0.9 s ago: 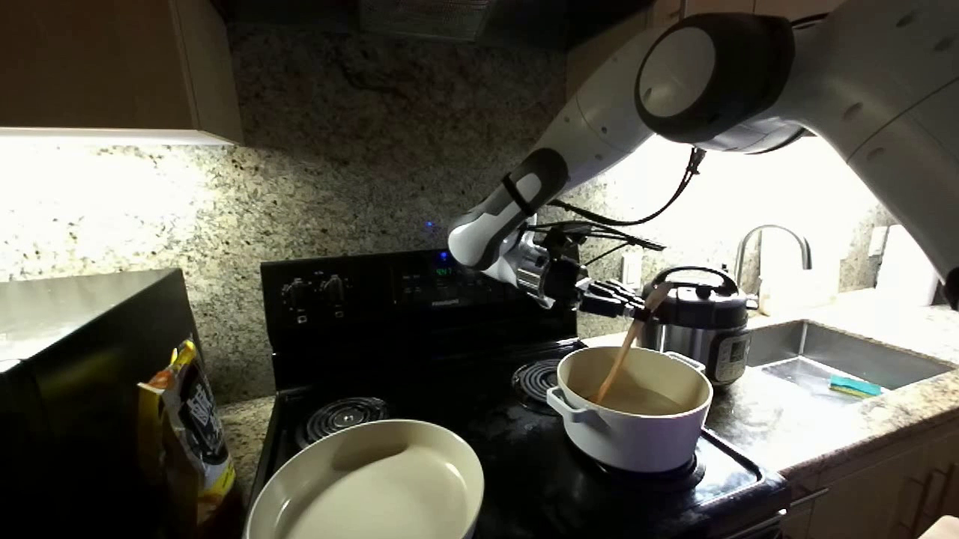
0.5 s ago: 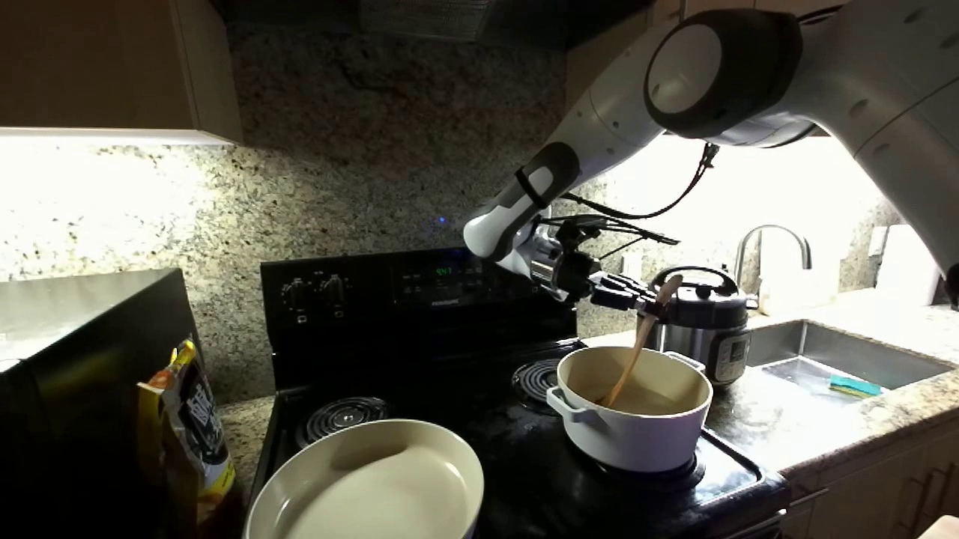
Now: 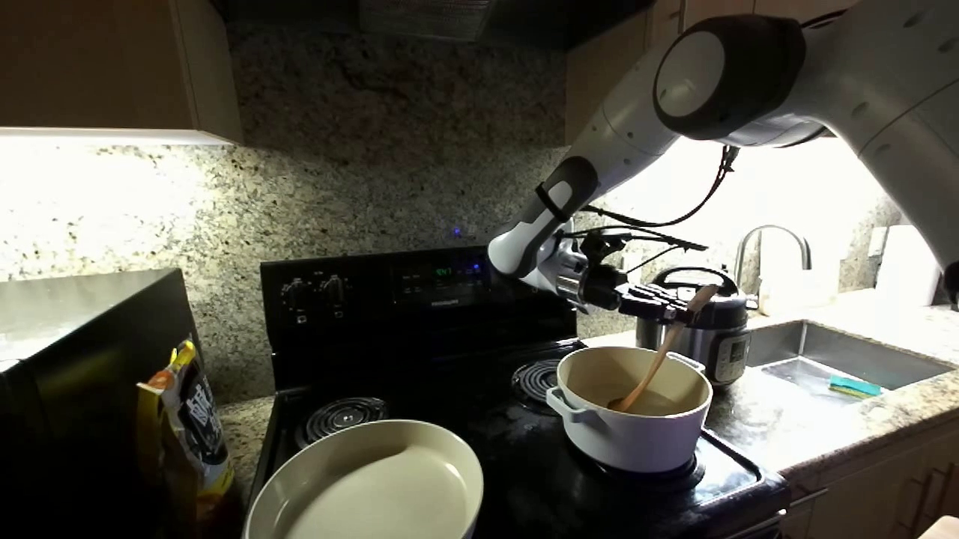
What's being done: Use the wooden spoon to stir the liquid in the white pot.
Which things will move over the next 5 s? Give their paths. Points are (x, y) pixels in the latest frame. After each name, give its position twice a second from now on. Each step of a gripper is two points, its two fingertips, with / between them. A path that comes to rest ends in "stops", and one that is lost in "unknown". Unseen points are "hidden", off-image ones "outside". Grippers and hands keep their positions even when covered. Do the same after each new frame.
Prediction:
wooden spoon: (662, 352) (661, 352) (652, 348) (645, 346) (657, 349) (646, 350) (636, 350) (638, 353) (670, 391) (674, 398) (674, 400)
gripper: (698, 315)/(694, 318) (692, 314)/(690, 317) (667, 313)/(663, 316) (676, 310)/(671, 313) (697, 311)/(692, 314) (675, 315)/(672, 319) (665, 317)/(662, 321) (674, 322)/(670, 326) (677, 329)/(672, 333) (672, 331)/(663, 340) (653, 328)/(643, 343)

